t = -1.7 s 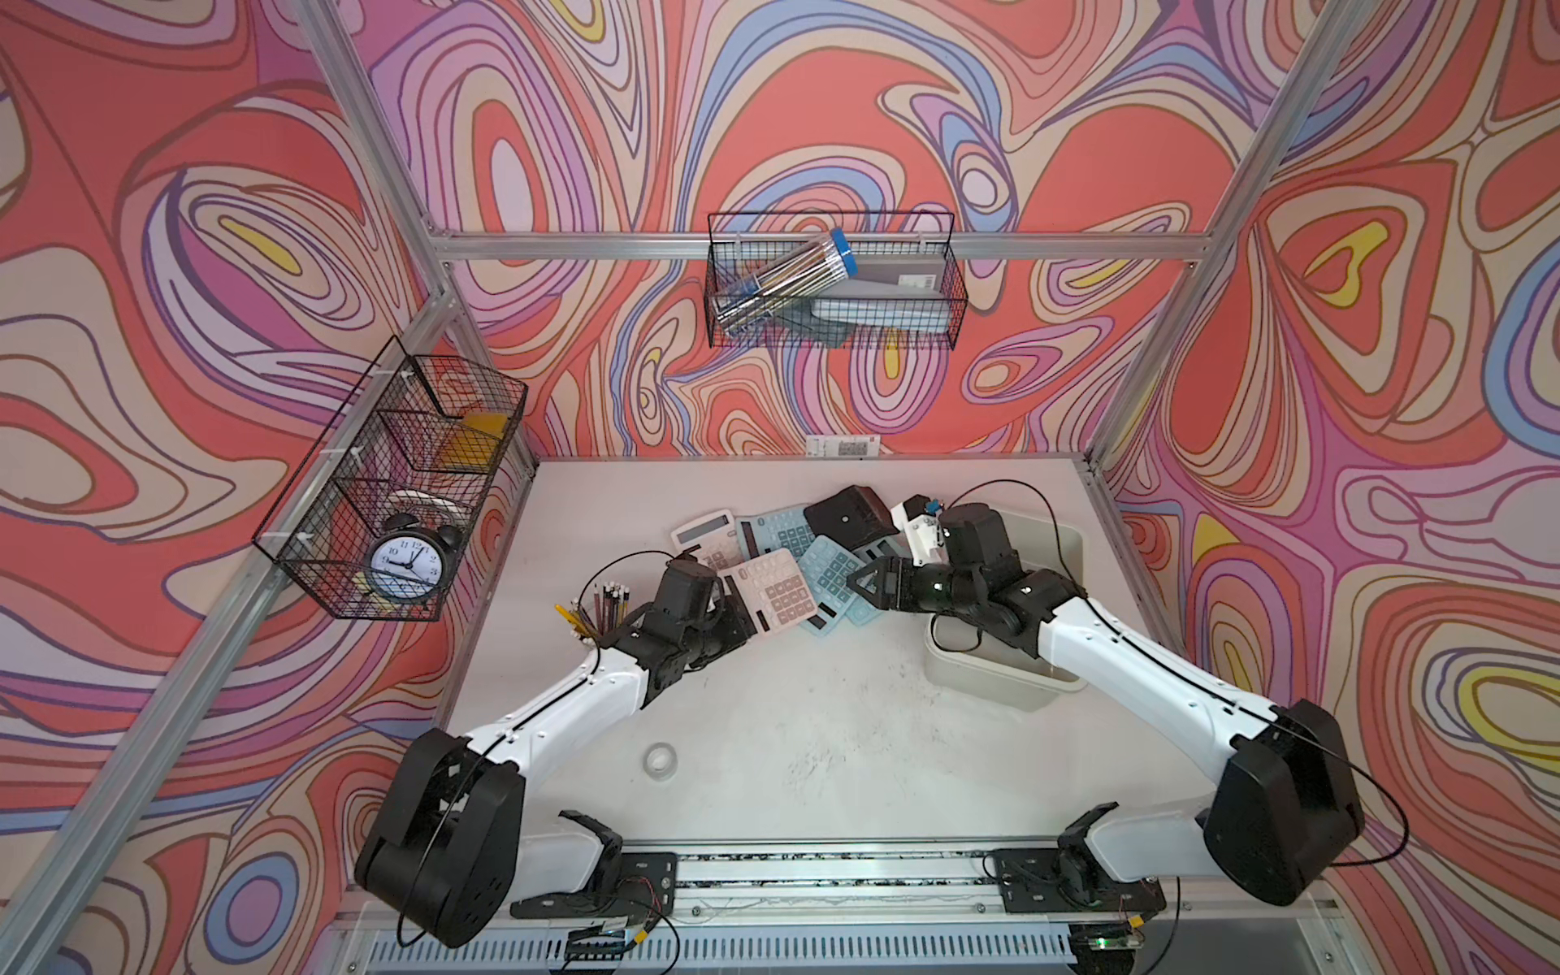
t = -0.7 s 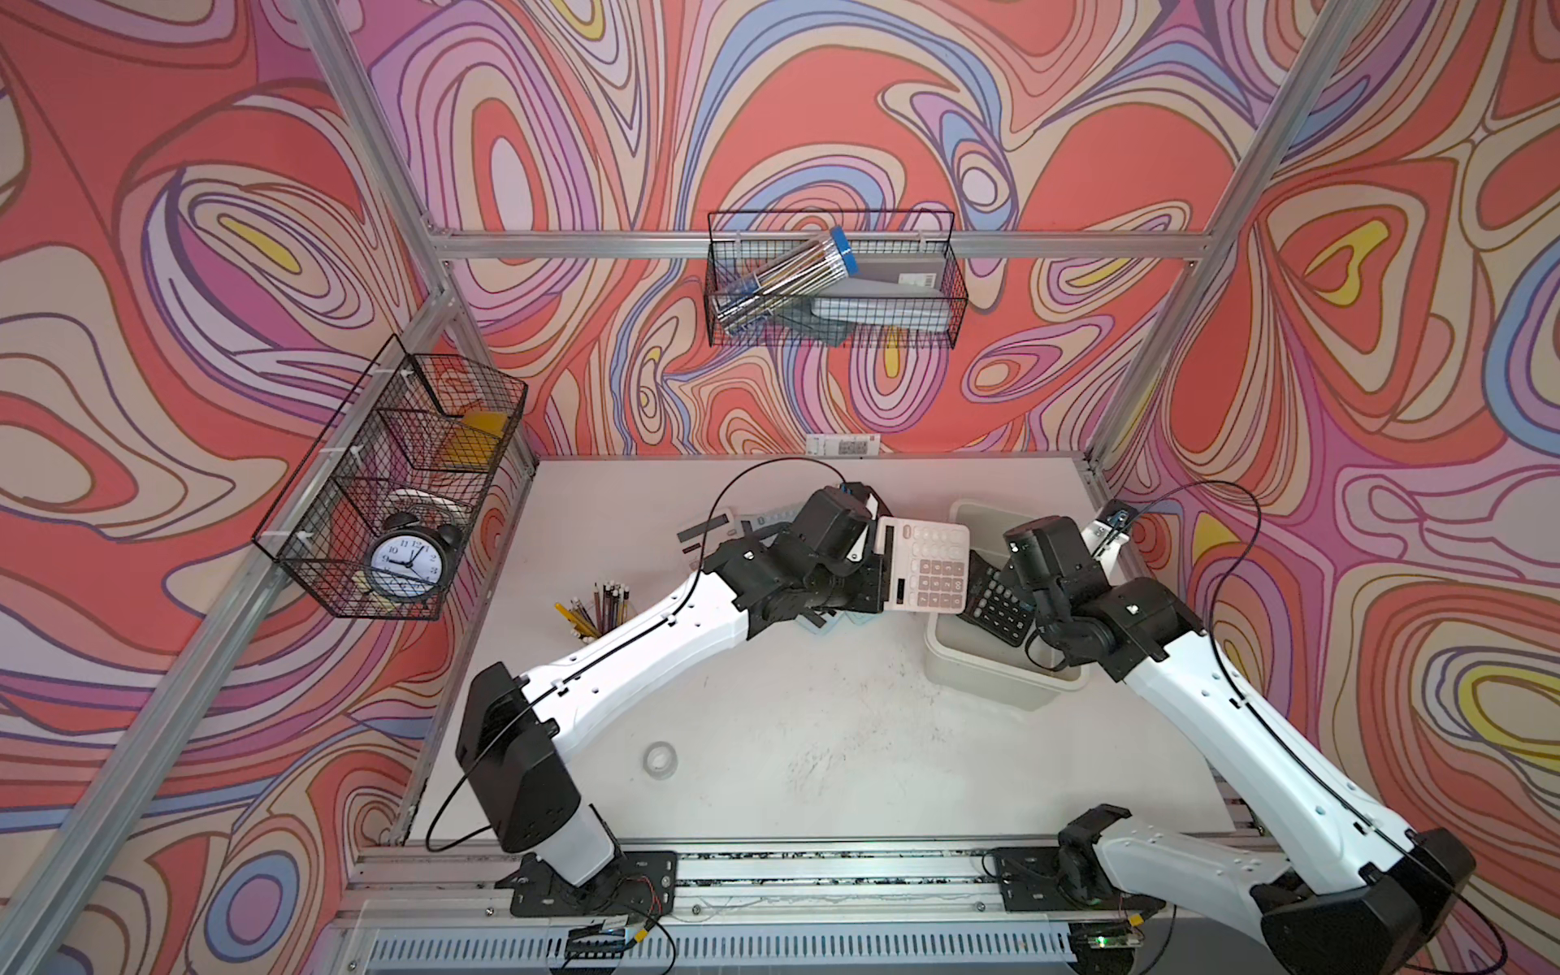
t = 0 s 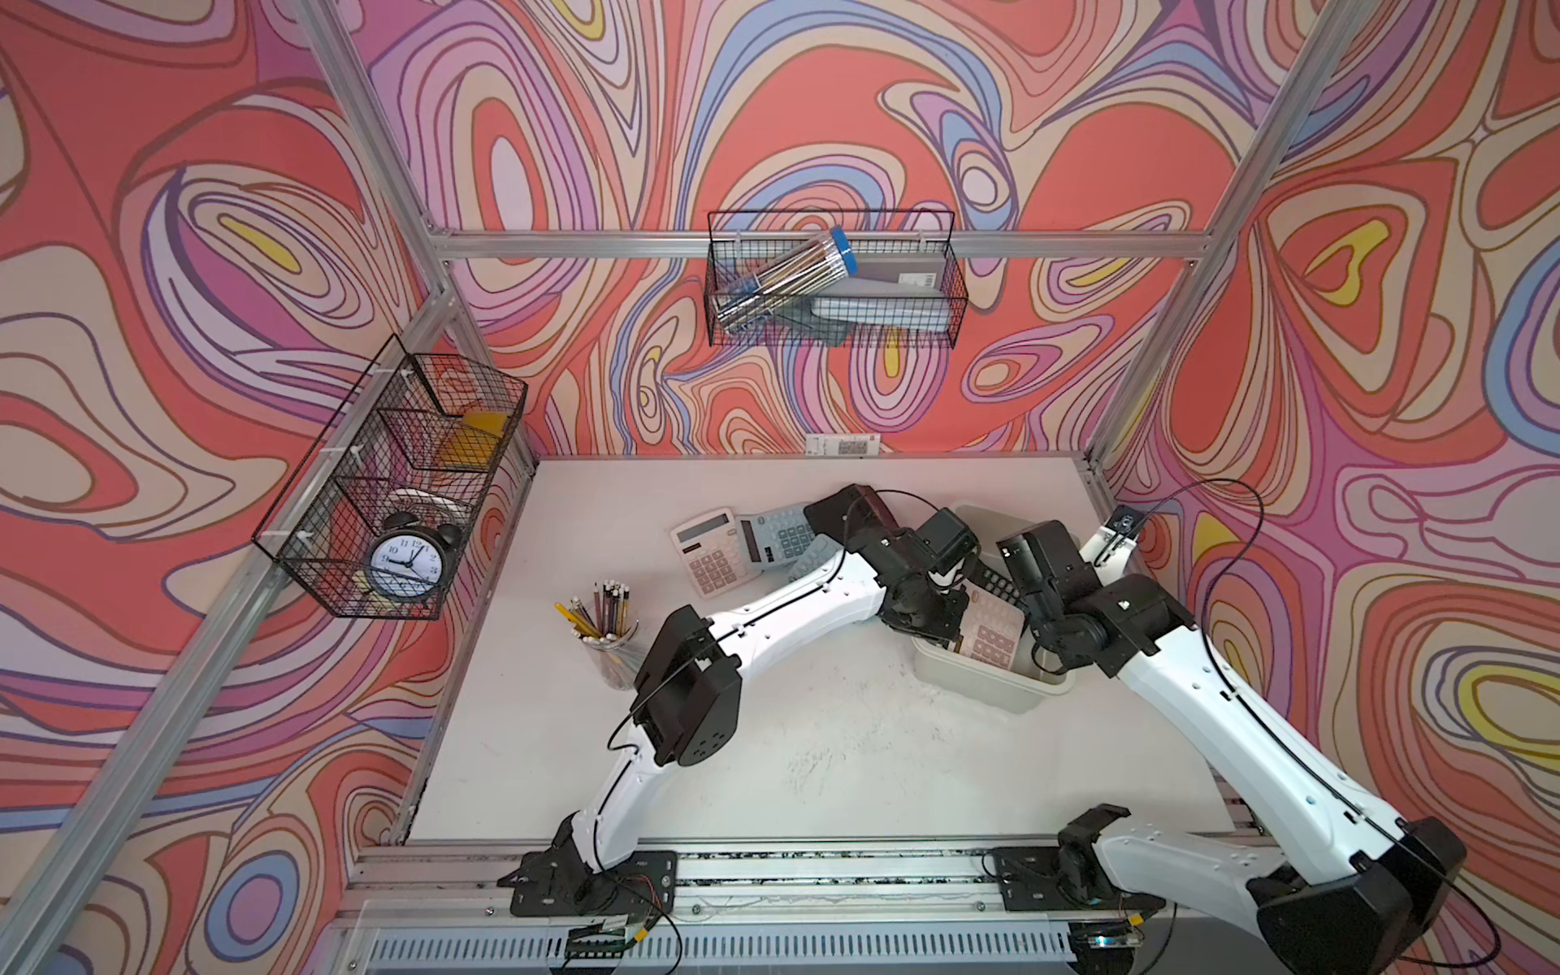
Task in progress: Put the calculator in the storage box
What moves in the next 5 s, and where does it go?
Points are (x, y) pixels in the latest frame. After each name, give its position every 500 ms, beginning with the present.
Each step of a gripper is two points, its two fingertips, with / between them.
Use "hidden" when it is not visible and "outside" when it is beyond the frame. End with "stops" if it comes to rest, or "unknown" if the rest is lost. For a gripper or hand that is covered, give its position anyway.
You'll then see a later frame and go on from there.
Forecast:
pink calculator: (982, 629) (976, 650) (969, 660) stops
light blue calculator: (834, 575) (834, 575) hidden hidden (834, 575) (832, 575) (830, 575) (830, 573) (833, 566) (855, 532) (911, 528)
robot's left gripper: (945, 634)/(952, 635) (941, 656)/(958, 660) (927, 638)/(965, 649) (834, 602)/(899, 620) (779, 630)/(836, 624) (805, 630)/(847, 610) (799, 636)/(840, 611) (813, 627)/(828, 612) (820, 607)/(822, 605) (820, 579)/(824, 576) (873, 548)/(879, 548)
robot's right gripper: (1052, 561)/(1124, 601) (1045, 567)/(1116, 605) (1041, 570)/(1110, 608) (990, 585)/(1056, 608) (944, 594)/(1004, 603) (944, 597)/(1004, 606) (947, 597)/(1007, 607) (949, 598)/(1010, 607) (953, 598)/(1014, 608) (983, 594)/(1052, 612) (1053, 576)/(1123, 611)

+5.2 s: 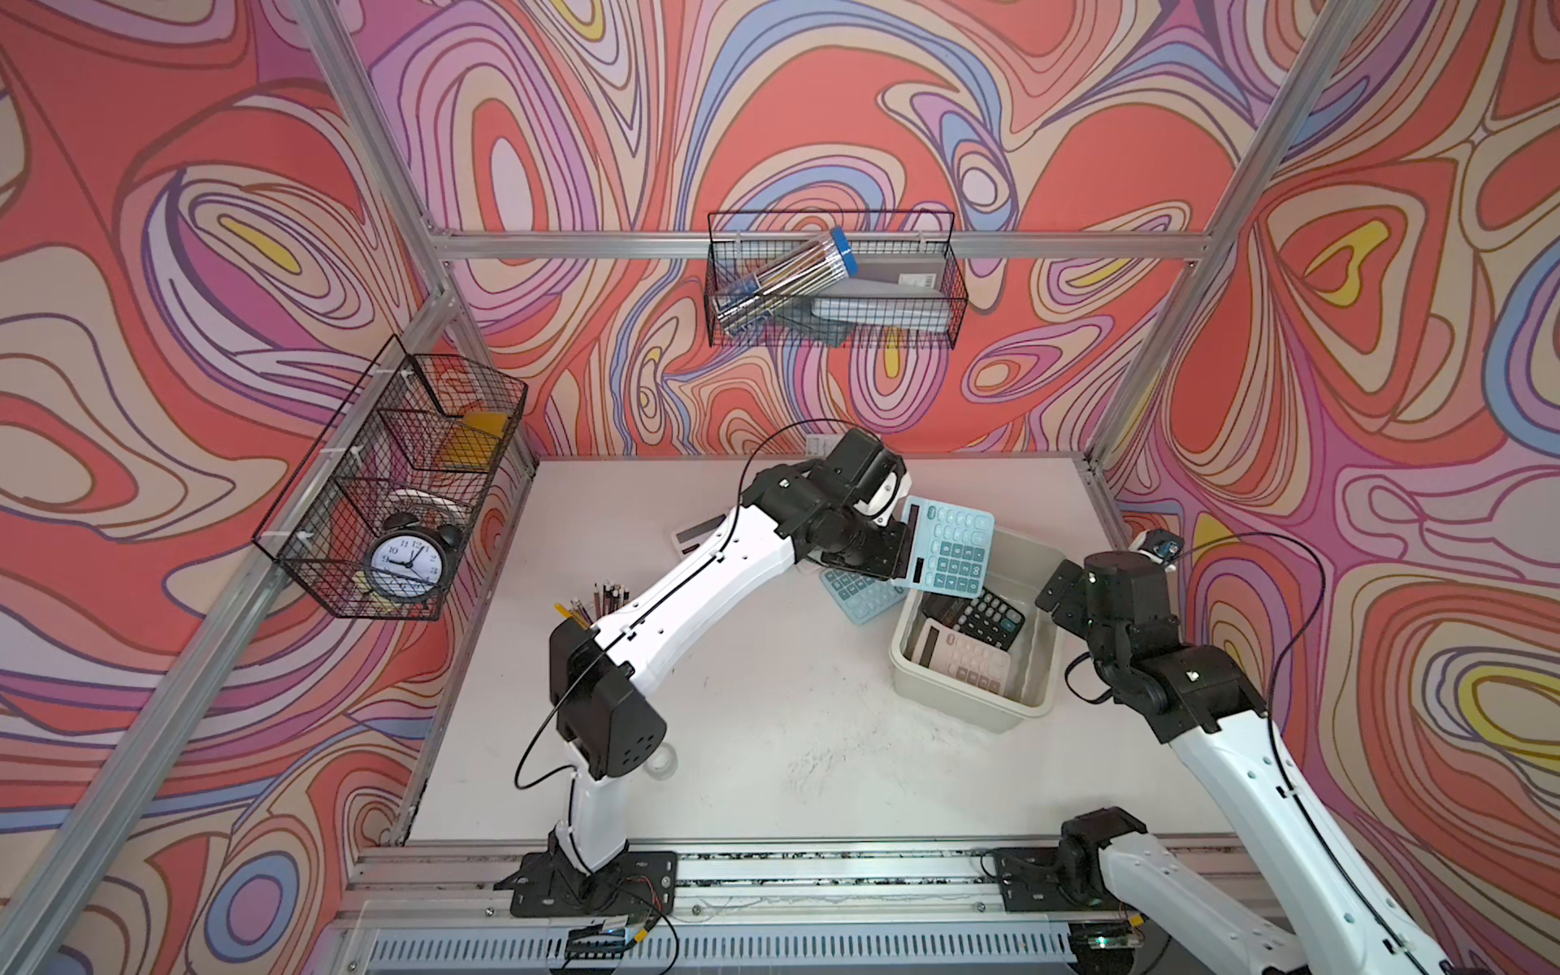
light blue calculator: (943, 546) (965, 578) (974, 594) (985, 605) stops
robot's left gripper: (899, 566)/(905, 567) (926, 587)/(932, 589) (944, 598)/(949, 599) (952, 591)/(968, 593) (948, 587)/(976, 590) (888, 576)/(941, 585) (815, 586)/(865, 587) (741, 553)/(785, 543) (739, 554)/(771, 540) (760, 550)/(768, 545) (762, 549)/(765, 547)
robot's right gripper: (1061, 574)/(1131, 612) (1052, 574)/(1120, 611) (1044, 575)/(1109, 611) (1037, 578)/(1101, 613) (1028, 580)/(1093, 612) (983, 579)/(1041, 599) (952, 584)/(1003, 601) (957, 581)/(1008, 597) (962, 582)/(1016, 598) stops

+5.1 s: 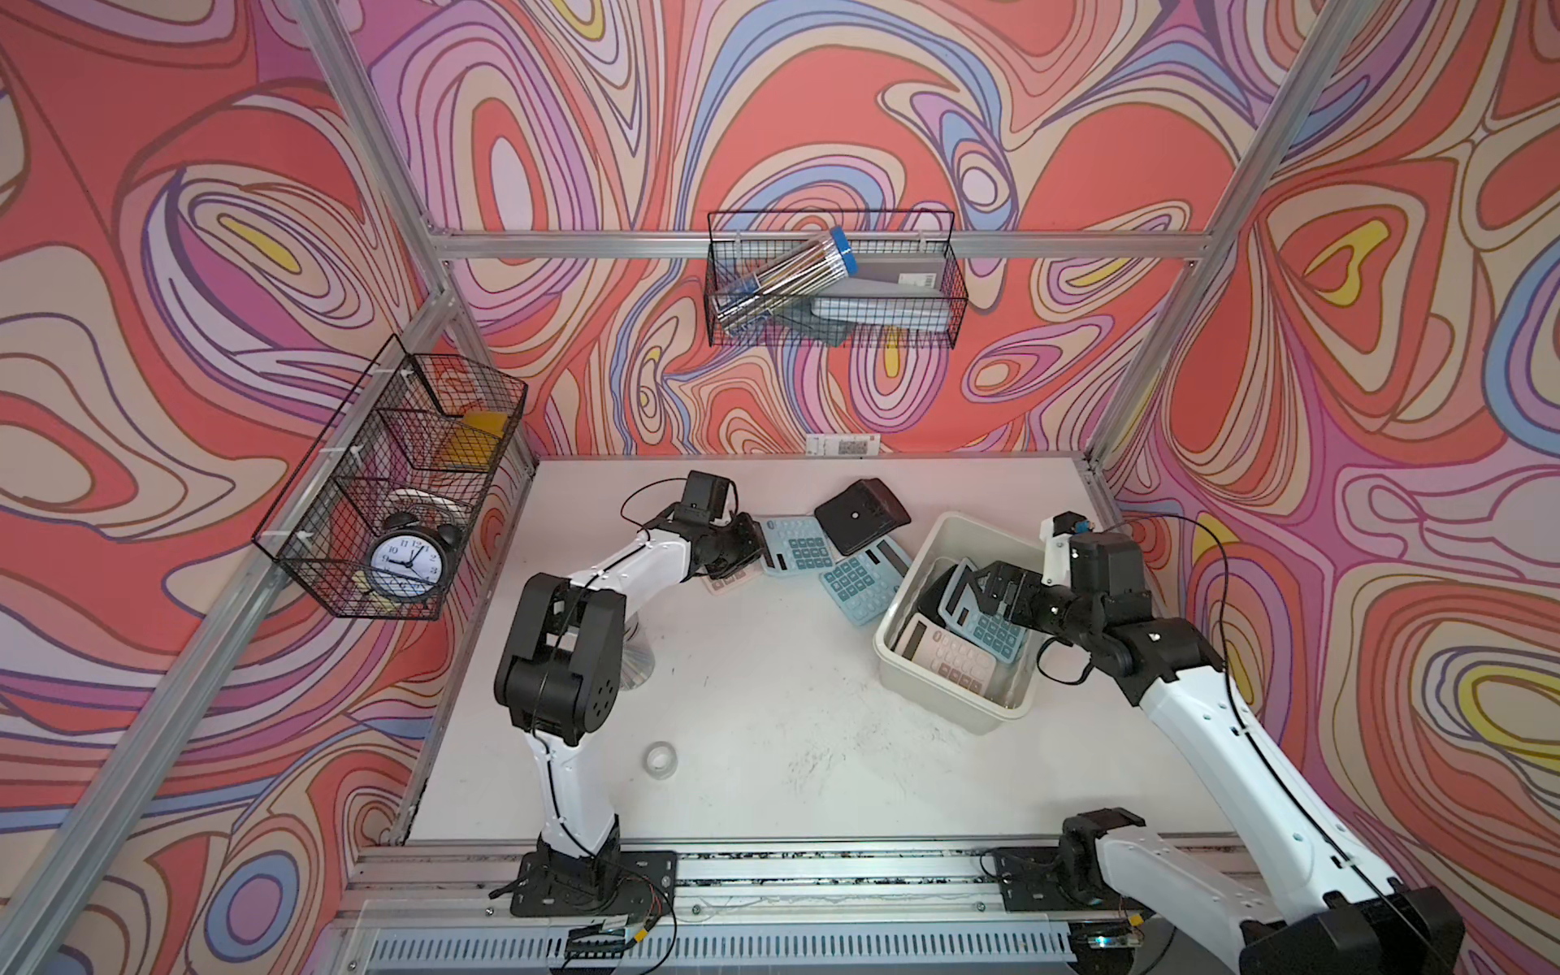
light blue calculator: (795, 544) (794, 542) (865, 560) (916, 592) (932, 631) (938, 652) (947, 666) (950, 670) (953, 673) (986, 682) (997, 685)
white storage box: (968, 622) (968, 622) (968, 622) (968, 622) (968, 623) (966, 629) (962, 634) (961, 634) (960, 634) (988, 640) (1004, 643)
robot's left gripper: (760, 551)/(764, 548) (754, 546)/(758, 544) (819, 554)/(824, 553) (879, 582)/(885, 583) (900, 612)/(906, 614) (902, 639)/(907, 641) (894, 646)/(921, 655) (852, 606)/(907, 624) (866, 631)/(914, 640) (914, 661)/(961, 671) (885, 628)/(941, 643)
robot's right gripper: (973, 579)/(1030, 597) (1016, 582)/(1079, 613) (1053, 588)/(1118, 630) (1058, 593)/(1123, 636) (1056, 595)/(1121, 637) (1051, 593)/(1114, 636) (1046, 594)/(1108, 637) (1029, 576)/(1090, 612) (983, 572)/(1037, 596) (975, 573)/(1026, 594) (962, 556)/(1012, 577)

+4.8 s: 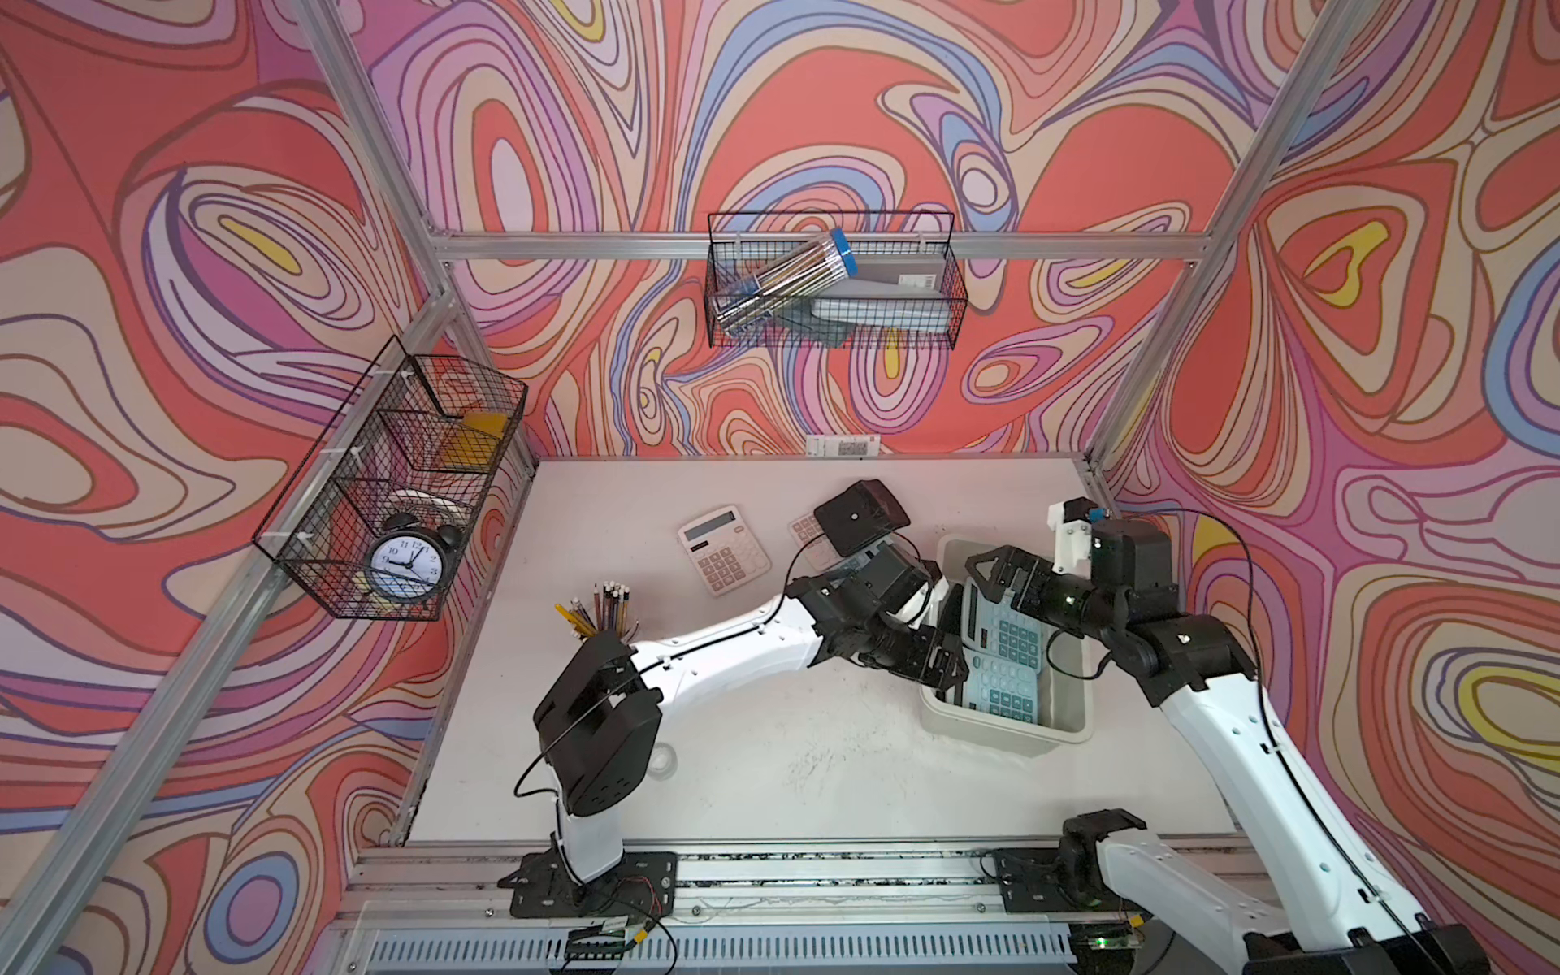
pink calculator: (724, 548) hidden (725, 550) (731, 559) (744, 601) (755, 653) (758, 670) (758, 670) (761, 672) (768, 677) (776, 682)
robot's left gripper: (916, 662)/(967, 676) (789, 549)/(849, 552) (724, 493)/(778, 487) (714, 511)/(758, 495) (757, 553)/(799, 541) (799, 607)/(843, 602) (793, 576)/(848, 573) (718, 592)/(773, 582) (731, 610)/(782, 597) (774, 625)/(820, 611) (746, 594)/(797, 580)
robot's right gripper: (971, 563)/(1022, 584) (947, 556)/(993, 575) (941, 561)/(988, 577) (941, 569)/(988, 584) (940, 576)/(987, 591) (940, 583)/(986, 597) (916, 589)/(961, 599) (836, 588)/(883, 584) (804, 598)/(851, 588) (813, 611)/(862, 601) (815, 620)/(855, 611)

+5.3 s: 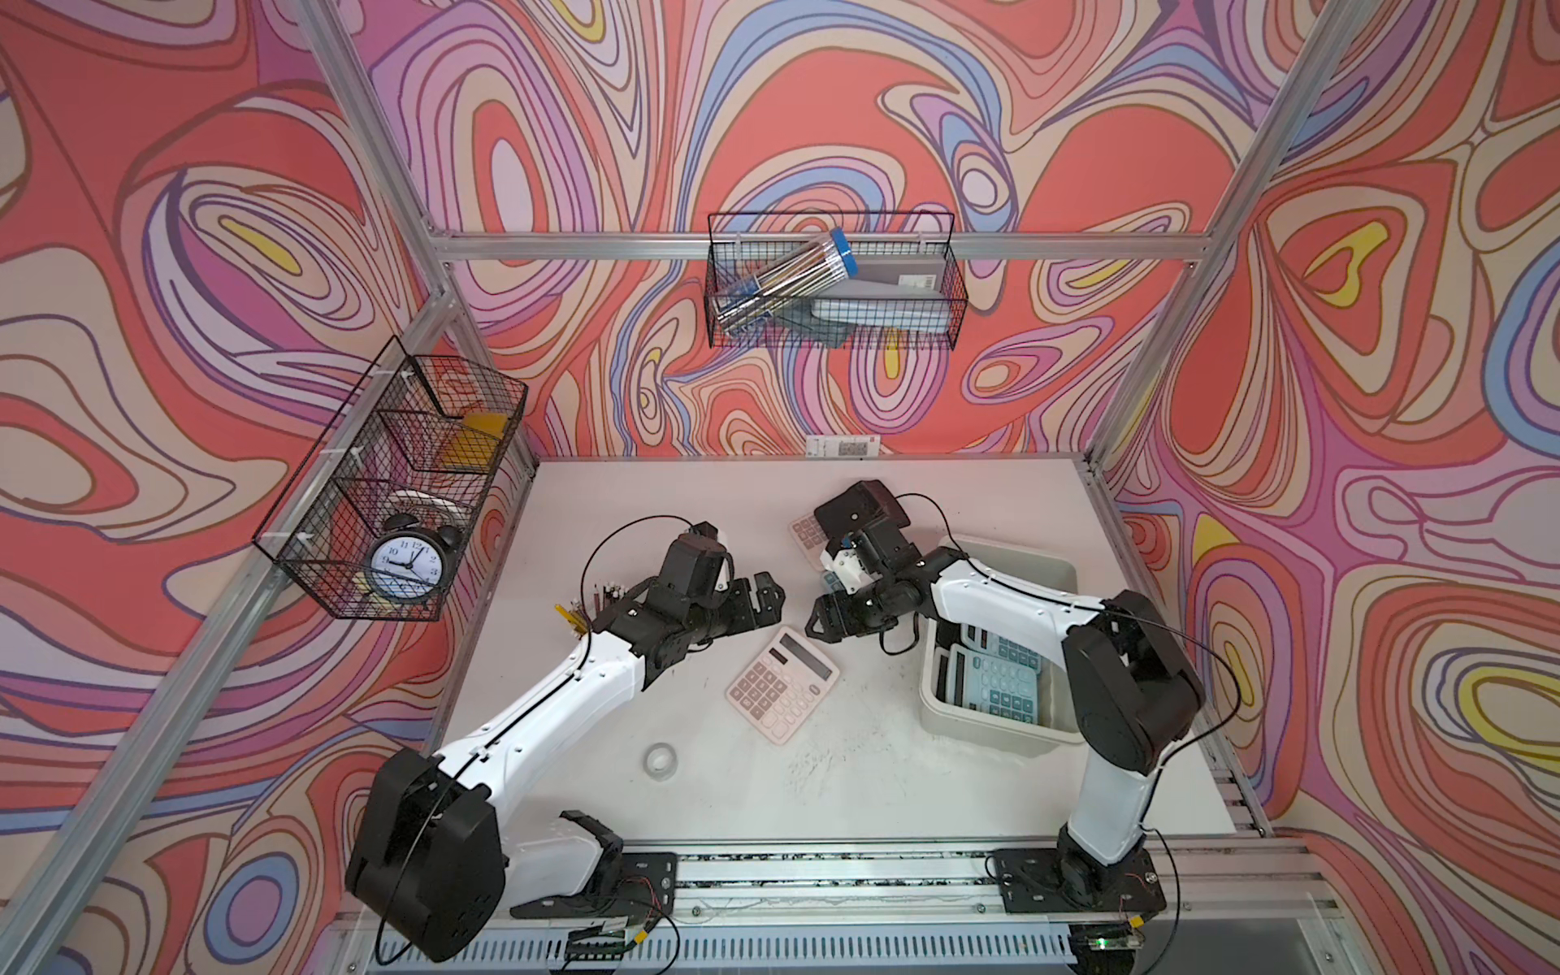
pink calculator: (780, 685) (780, 685) (780, 683) (778, 668) (787, 629) (824, 597) (890, 580) (958, 590) (994, 628) (980, 680) (983, 681)
robot's left gripper: (729, 609)/(783, 594) (723, 616)/(777, 602) (718, 639)/(770, 622) (698, 656)/(750, 638) (668, 655)/(724, 639) (680, 628)/(737, 614) (703, 617)/(758, 604) (711, 621)/(765, 607) stops
robot's right gripper: (809, 631)/(843, 624) (798, 645)/(817, 643) (797, 647)/(803, 646) (798, 636)/(803, 636) (805, 598)/(809, 598) (859, 560)/(865, 560) (927, 549)/(933, 551) (1008, 571)/(1015, 574) (1055, 607)/(1063, 611) (1012, 660)/(1020, 663) (1007, 663)/(1033, 673)

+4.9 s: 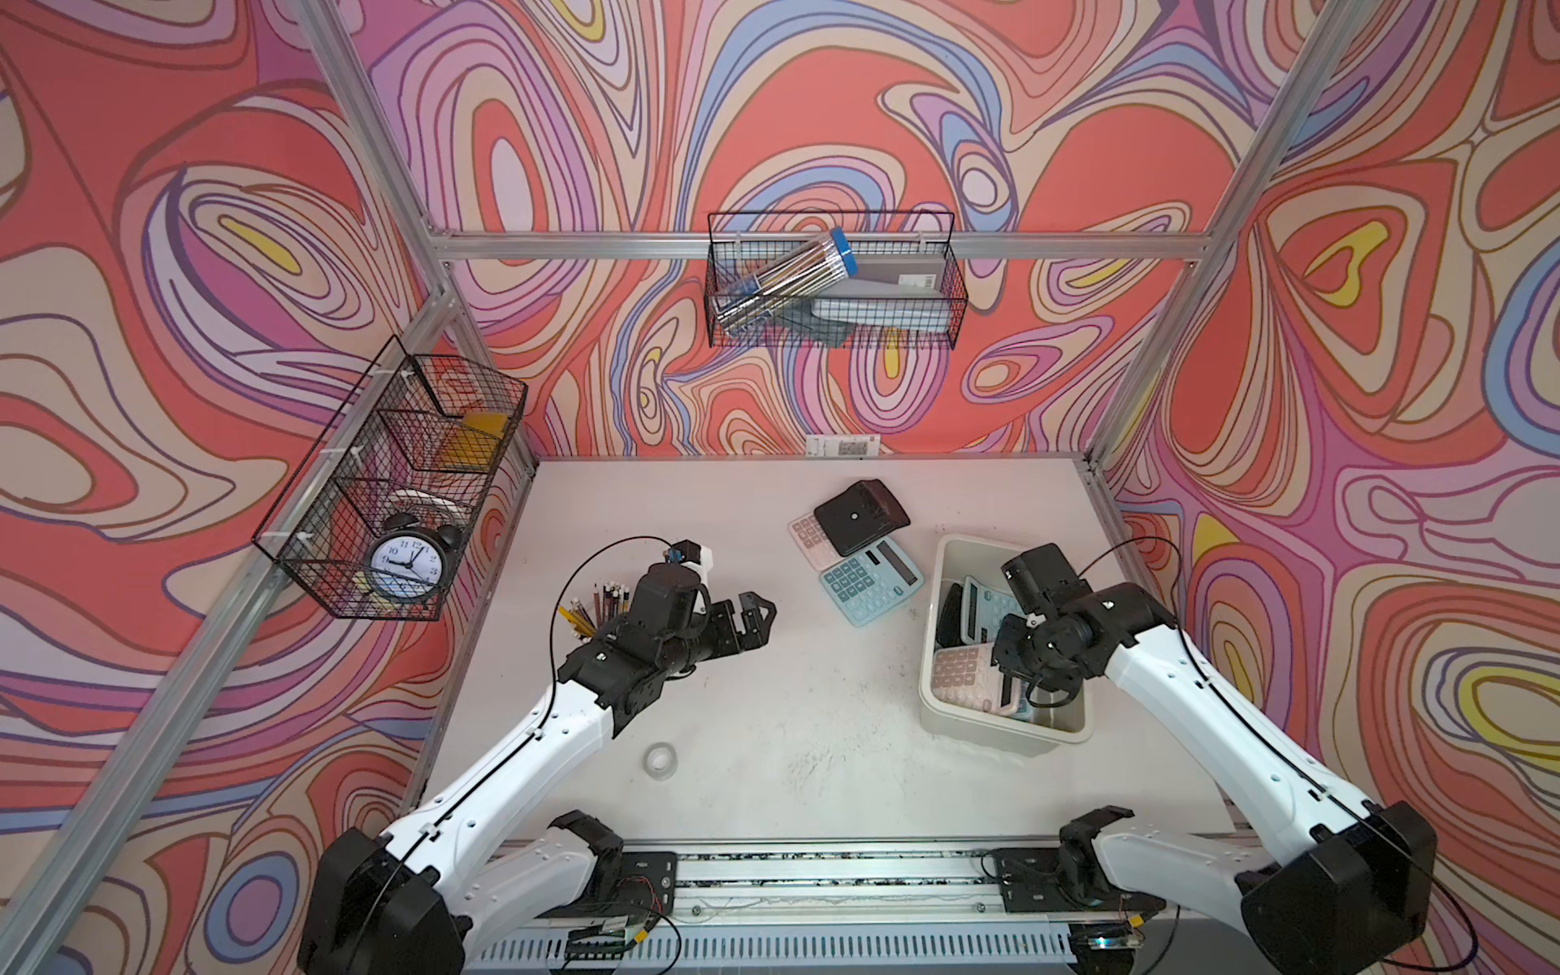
light blue calculator: (1002, 622) (1002, 622) (1002, 622) (984, 626) (964, 631) (944, 636) (872, 632) (804, 626) (775, 620) stops
pink calculator: (980, 680) (1001, 684) (1004, 685) (987, 691) (966, 699) (946, 706) (889, 699) (834, 690) (807, 682) stops
white storage box: (1004, 643) (1004, 643) (1004, 643) (985, 648) (962, 654) (939, 660) (875, 655) (814, 648) (786, 642) stops
black calculator: (982, 629) (982, 629) (982, 629) (965, 632) (944, 636) (924, 641) (854, 640) (787, 637) (759, 632) stops
light blue calculator: (868, 580) (868, 580) (868, 580) (862, 579) (856, 577) (849, 575) (846, 567) stops
robot's left gripper: (721, 622)/(774, 609) (725, 626)/(776, 612) (730, 630)/(782, 618) (734, 634)/(787, 623) (737, 636)/(789, 625) (734, 637)/(786, 627) (707, 640)/(763, 628) (683, 650)/(742, 637) stops
robot's right gripper: (1006, 661)/(1026, 669) (1016, 614)/(1087, 643) (1047, 614)/(1094, 639) (1045, 627)/(1061, 634) (1026, 630)/(1035, 634) (1005, 641)/(1013, 645) (922, 631)/(930, 632) (851, 606)/(859, 606) (831, 597)/(838, 597) (823, 585)/(848, 585) (900, 541)/(932, 553)

